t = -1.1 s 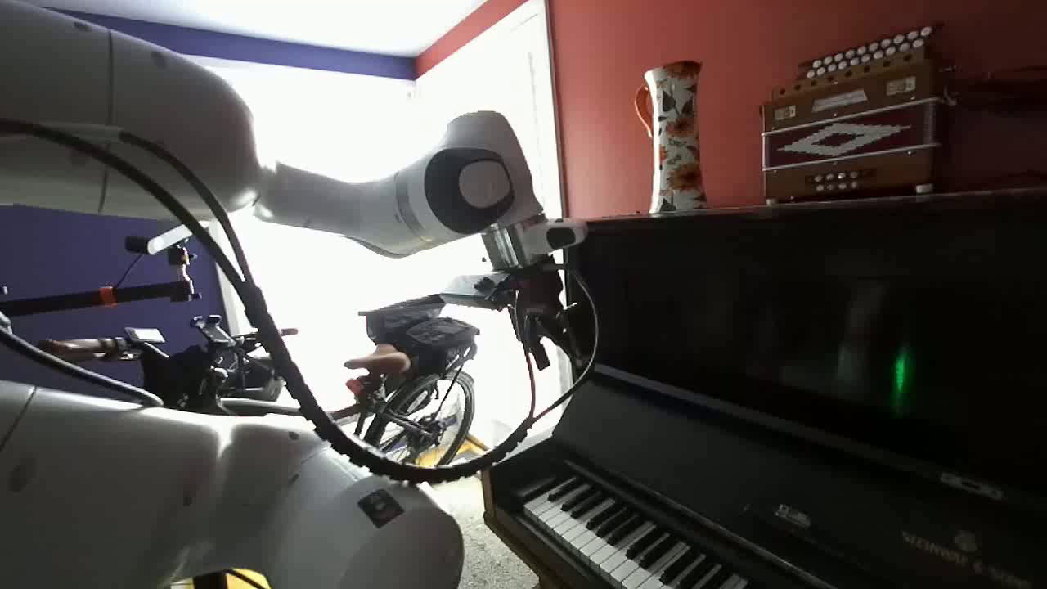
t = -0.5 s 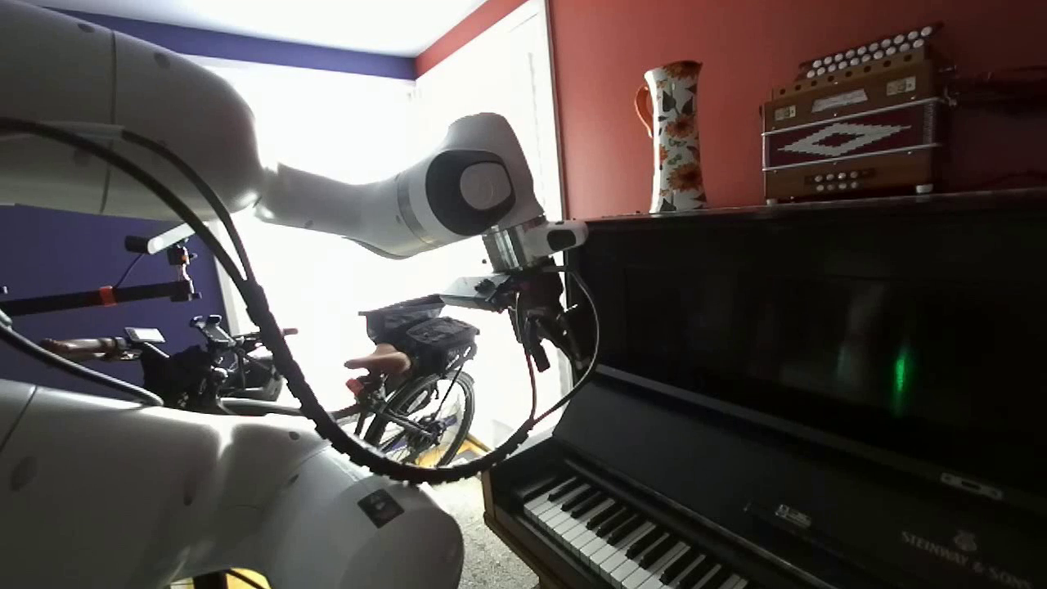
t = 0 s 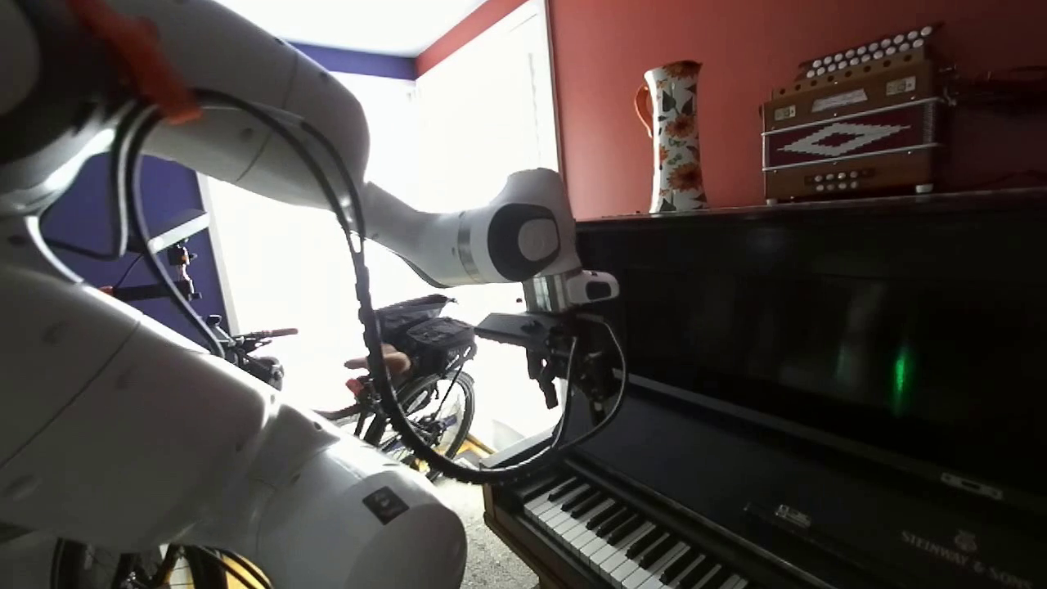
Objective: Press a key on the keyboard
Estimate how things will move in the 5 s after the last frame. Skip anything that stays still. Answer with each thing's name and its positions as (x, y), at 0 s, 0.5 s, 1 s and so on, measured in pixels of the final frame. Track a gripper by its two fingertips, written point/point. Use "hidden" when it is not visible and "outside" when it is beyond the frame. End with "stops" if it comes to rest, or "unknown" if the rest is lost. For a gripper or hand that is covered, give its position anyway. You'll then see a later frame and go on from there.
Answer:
gripper: (602, 425)/(558, 411) (615, 488)/(570, 471) (616, 518)/(596, 510) (620, 544)/(619, 544) (632, 566)/(631, 566) (642, 575)/(641, 575) (650, 585)/(649, 584) outside/(649, 587) stops

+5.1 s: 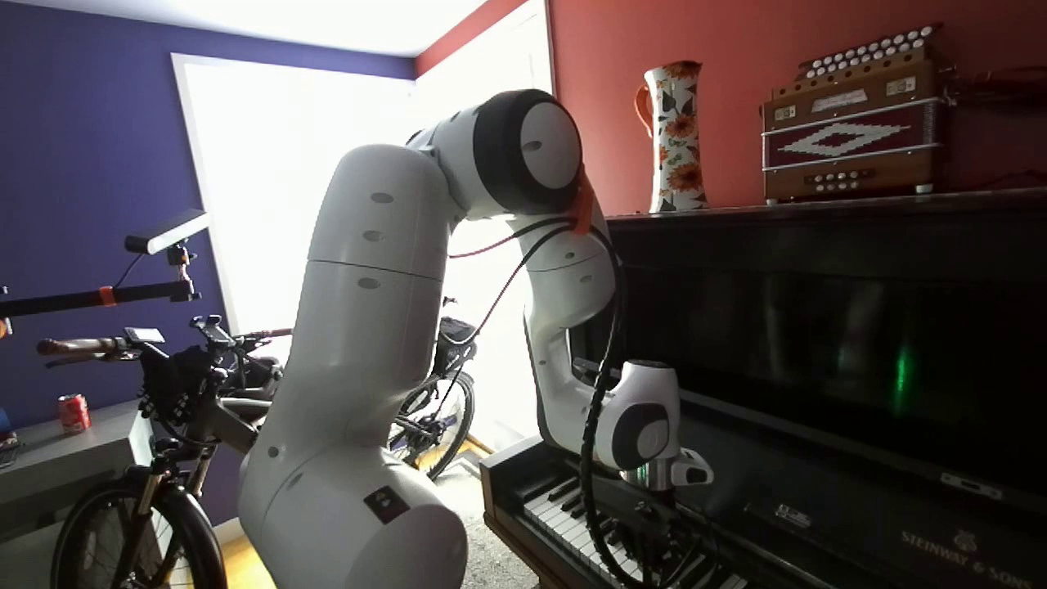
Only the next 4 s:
gripper: outside (659, 582)/(658, 581) (662, 573)/(661, 572) (675, 570)/(649, 555) (689, 560)/(639, 533) (692, 526)/(641, 501) (694, 481)/(643, 459) (686, 454)/(636, 436) (679, 435)/(630, 420)

